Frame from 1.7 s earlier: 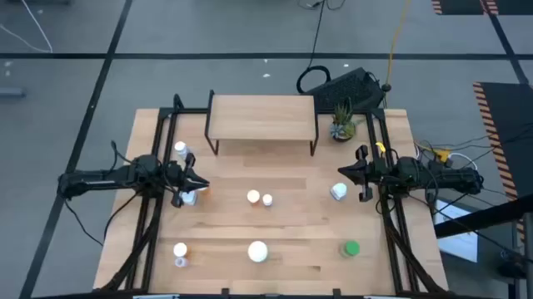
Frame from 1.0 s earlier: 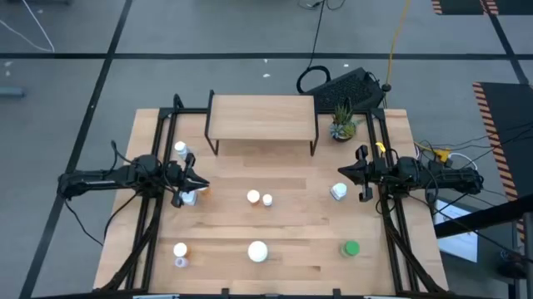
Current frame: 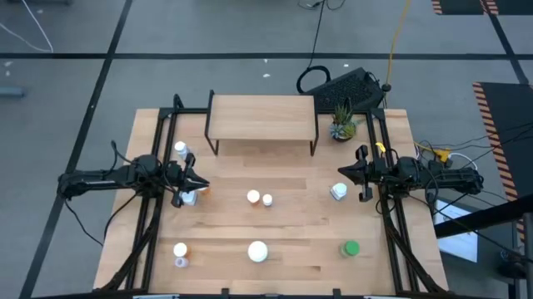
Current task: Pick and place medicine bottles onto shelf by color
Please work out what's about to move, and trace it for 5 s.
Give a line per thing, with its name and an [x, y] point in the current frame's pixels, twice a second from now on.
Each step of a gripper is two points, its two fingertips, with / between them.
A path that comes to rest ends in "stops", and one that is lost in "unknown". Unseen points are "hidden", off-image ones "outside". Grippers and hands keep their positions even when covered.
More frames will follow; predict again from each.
robot's left gripper: [210, 185]/[209, 186] [210, 185]/[209, 187] [210, 179]/[209, 181] [205, 151]/[206, 152] [205, 143]/[205, 144] [188, 105]/[191, 109] [221, 94]/[227, 104] [190, 130]/[200, 136] [177, 143]/[190, 143] [174, 142]/[186, 140] [178, 146]/[190, 145]
robot's right gripper: [336, 172]/[336, 172] [339, 169]/[339, 169] [367, 130]/[367, 130] [370, 123]/[370, 123] [348, 115]/[348, 115] [333, 172]/[340, 166] [313, 144]/[319, 142] [315, 134]/[322, 132] [315, 131]/[321, 127] [314, 136]/[320, 134] [314, 134]/[320, 132]

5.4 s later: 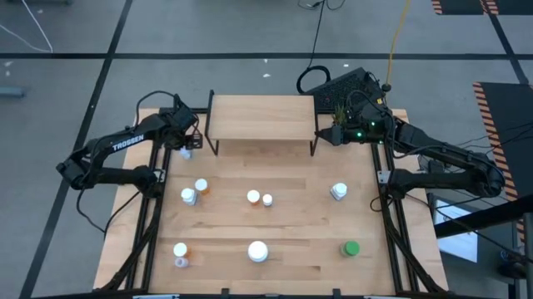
white bottle with blue label: [184, 150] [198, 127] [211, 103] [222, 96] [227, 99] stops
robot's left gripper: [181, 147]/[189, 147] [185, 122]/[194, 124] [197, 84]/[205, 89] [224, 90]/[228, 99] [229, 93]/[230, 102] [225, 88]/[228, 104] [221, 82]/[227, 99] [203, 127]/[215, 139] [198, 169]/[209, 179] [195, 177]/[210, 187] [198, 181]/[208, 188]
robot's right gripper: [315, 132]/[321, 130] [314, 129]/[319, 128] [313, 129]/[318, 127] [313, 130]/[318, 127] [313, 130]/[318, 126] [313, 130]/[318, 126] [315, 124]/[320, 119] [313, 134]/[317, 124] [309, 134]/[313, 125] [309, 134]/[312, 124] [309, 128]/[314, 120]

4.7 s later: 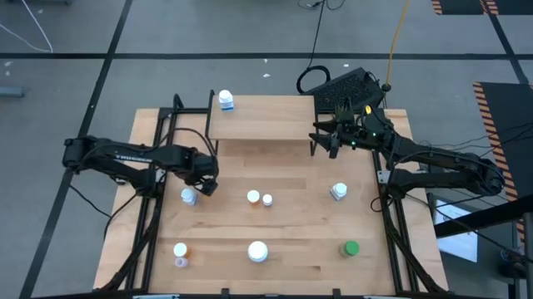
robot's left gripper: [194, 179]/[208, 189] [197, 182]/[206, 188] [197, 178]/[206, 184] [216, 140]/[224, 147] [222, 106]/[230, 114] [223, 107]/[231, 115] [222, 106]/[233, 116] [209, 100]/[224, 112] [191, 149]/[208, 159] [183, 187]/[200, 196] [180, 193]/[196, 200]
robot's right gripper: [309, 133]/[313, 124] [310, 125]/[315, 117] [311, 122]/[315, 114] [311, 123]/[315, 114] [311, 123]/[315, 115] [311, 121]/[316, 114] [312, 119]/[317, 113] [312, 119]/[317, 113] [311, 124]/[315, 117] [306, 122]/[311, 115] [301, 129]/[305, 123]

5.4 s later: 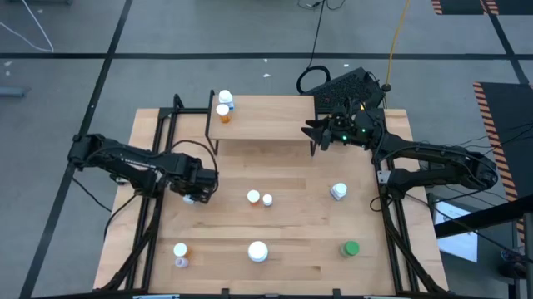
white bottle with blue label: [189, 195] [205, 163] [219, 136] [224, 124] [222, 124] [219, 124] stops
robot's left gripper: [185, 193]/[193, 197] [200, 163]/[207, 170] [217, 124]/[221, 132] [221, 120]/[222, 129] [222, 116]/[223, 127] [213, 112]/[215, 124] [209, 111]/[217, 126] [192, 138]/[205, 150] [187, 211]/[194, 224] [176, 238]/[189, 246] [177, 246]/[191, 253]
robot's right gripper: [301, 127]/[305, 121] [301, 129]/[304, 122] [301, 131]/[303, 123] [300, 132]/[303, 123] [300, 131]/[303, 123] [299, 138]/[300, 129] [298, 138]/[301, 129] [298, 138]/[303, 130] [293, 159]/[298, 152] [288, 178]/[295, 172] [286, 178]/[292, 172]

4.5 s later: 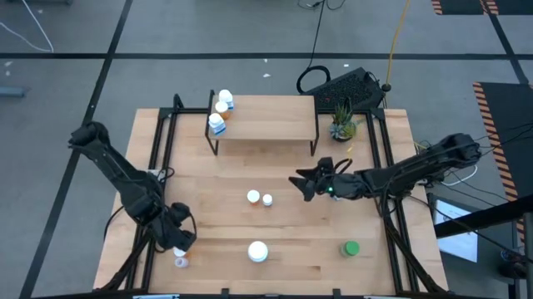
orange pill bottle with white cap: [182, 251] hidden hidden hidden [203, 239] [206, 239] [206, 242] [210, 237] [216, 232] [236, 206] [244, 175]
robot's left gripper: [176, 238]/[189, 246] [177, 246]/[191, 253] [177, 249]/[188, 254] [183, 243]/[194, 249] [198, 227]/[204, 230] [203, 222]/[205, 234] [204, 229]/[198, 247] [205, 231]/[200, 245] [212, 227]/[211, 238] [236, 204]/[236, 214] [249, 176]/[249, 187]
robot's right gripper: [288, 178]/[295, 172] [286, 178]/[292, 172] [285, 180]/[291, 173] [285, 179]/[291, 171] [288, 175]/[293, 166] [287, 178]/[291, 168] [265, 195]/[268, 182] [243, 201]/[248, 187] [242, 198]/[247, 183] [251, 169]/[256, 153] [248, 176]/[249, 151]

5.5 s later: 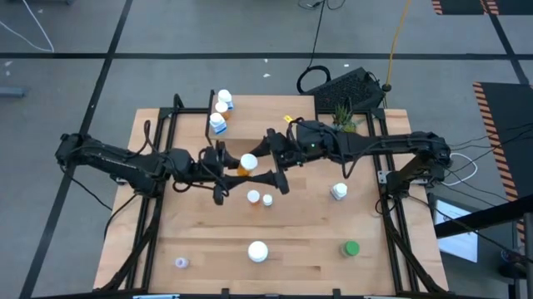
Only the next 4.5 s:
orange pill bottle with white cap: [247, 164] [248, 161] [249, 156] [251, 130] [252, 96] [249, 98] [246, 102] stops
robot's left gripper: [252, 165]/[252, 176] [252, 160]/[253, 172] [249, 153]/[251, 164] [231, 151]/[237, 157] [213, 161]/[221, 166] [211, 163]/[219, 166] [210, 159]/[219, 162] [210, 158]/[218, 161] [207, 164]/[215, 170] [211, 168]/[217, 176]
robot's right gripper: [248, 179]/[245, 158] [246, 168]/[244, 154] [246, 157]/[245, 145] [249, 139]/[249, 128] [246, 96]/[249, 86] [240, 102]/[242, 93] [242, 104]/[244, 95] [239, 103]/[243, 89] [241, 112]/[240, 93] [241, 191]/[239, 171]

